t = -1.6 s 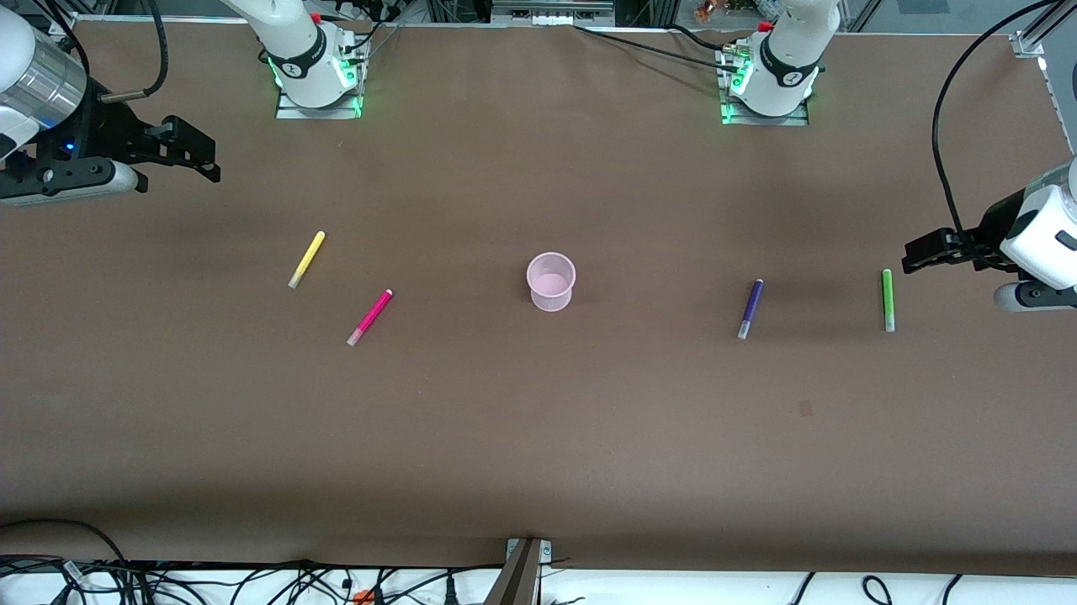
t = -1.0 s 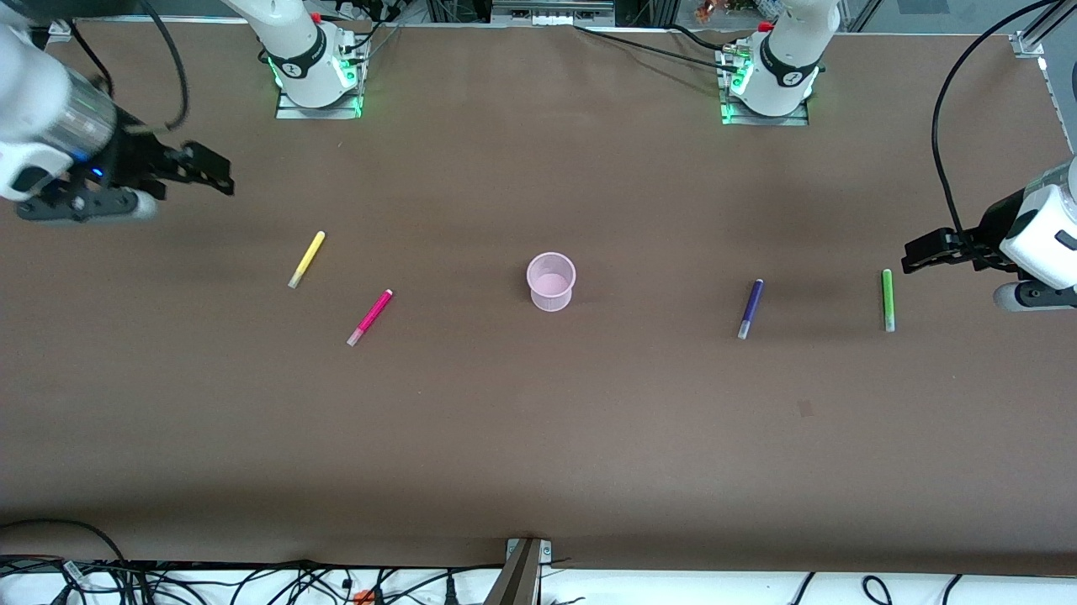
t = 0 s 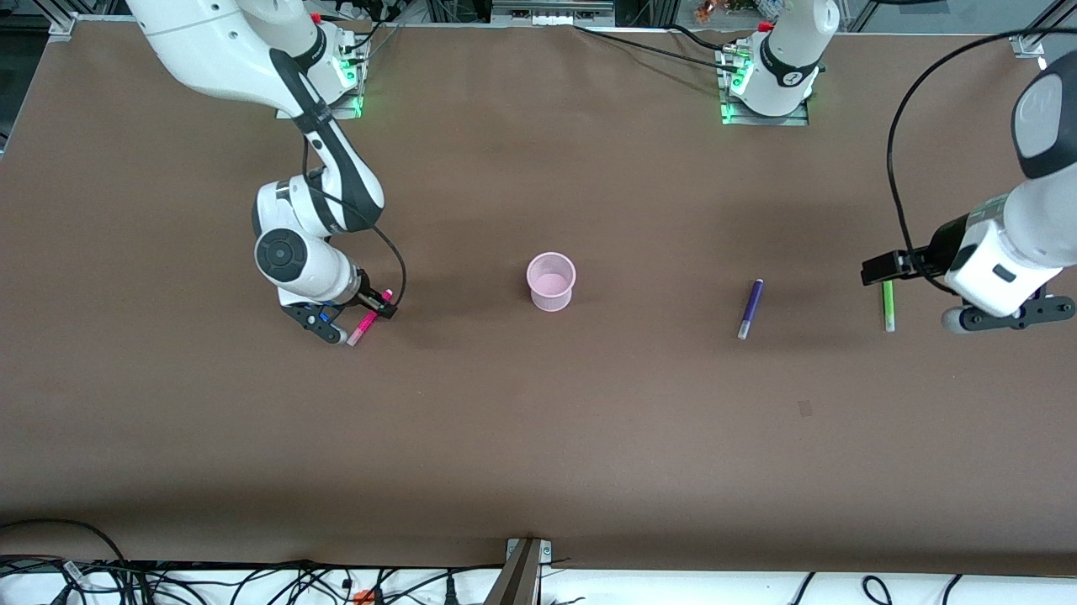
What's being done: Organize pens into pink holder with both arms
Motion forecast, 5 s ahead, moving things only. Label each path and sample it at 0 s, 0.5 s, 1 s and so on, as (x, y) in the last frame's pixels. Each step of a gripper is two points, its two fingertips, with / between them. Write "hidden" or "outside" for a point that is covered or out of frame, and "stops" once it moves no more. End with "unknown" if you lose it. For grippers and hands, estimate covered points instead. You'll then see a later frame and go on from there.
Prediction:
pink pen: (370, 318) (378, 313) (420, 298) (508, 270) (563, 255) (572, 257) (561, 273) stops
purple pen: (751, 309) (751, 309) (751, 309) (751, 309) (751, 309) (751, 309) (751, 309) (751, 309) (749, 308) (727, 294) (663, 262)
robot's left gripper: (865, 279)/(925, 270) (824, 332)/(856, 289) (808, 342)/(803, 292) (788, 332)/(768, 289) (772, 321)/(749, 282) (764, 316)/(742, 278) (763, 314)/(743, 279) (759, 315)/(743, 289) (758, 312)/(753, 304) (741, 300)/(737, 291) (666, 262)/(665, 253)
robot's right gripper: (356, 287)/(386, 308) (381, 300)/(390, 306) (424, 268)/(430, 273) (532, 225)/(536, 232) (592, 238)/(594, 246) (591, 242)/(593, 249) (578, 247)/(585, 268) (508, 251)/(536, 286) (359, 235)/(404, 251) (167, 187)/(227, 186) (147, 187)/(210, 187)

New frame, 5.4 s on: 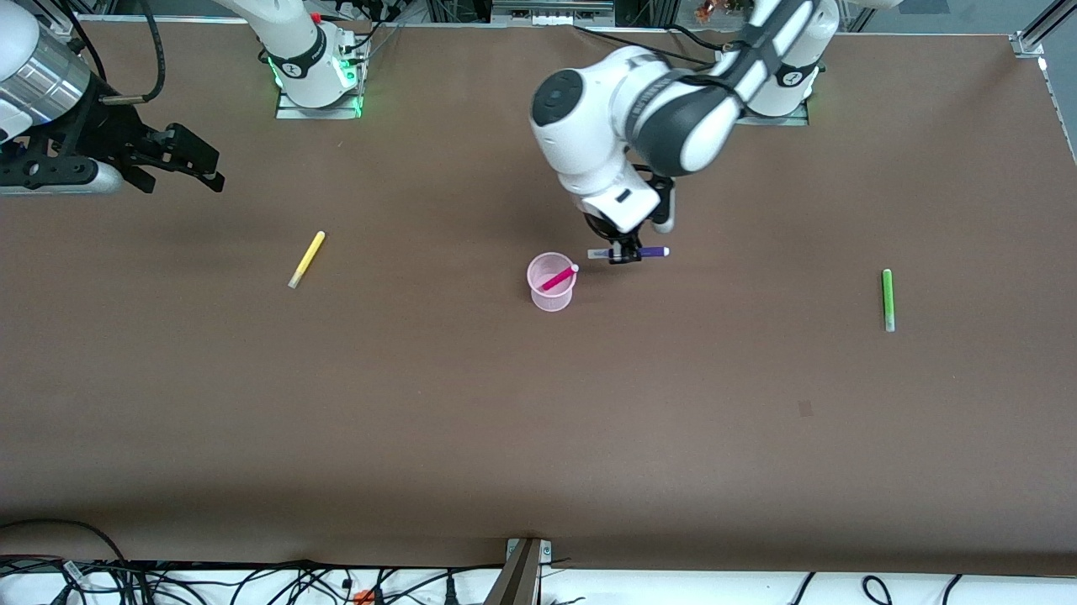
purple pen: (628, 254) (611, 261) (594, 267) (576, 274) (559, 279) (544, 283) stops
robot's left gripper: (633, 259)/(634, 250) (605, 263)/(607, 255) (590, 273)/(594, 266) (580, 279)/(585, 272) (569, 270)/(574, 263) (564, 281)/(584, 254) (630, 290)/(651, 249) (732, 295)/(763, 250) (841, 292)/(897, 256) (897, 266)/(961, 256) (886, 240)/(946, 236)
robot's right gripper: (155, 187)/(218, 186) (159, 178)/(222, 176) (163, 172)/(225, 171) (159, 172)/(222, 171) (135, 166)/(202, 167) (123, 158)/(190, 162) (134, 176)/(203, 180) (133, 175)/(203, 177) (145, 179)/(216, 182) stops

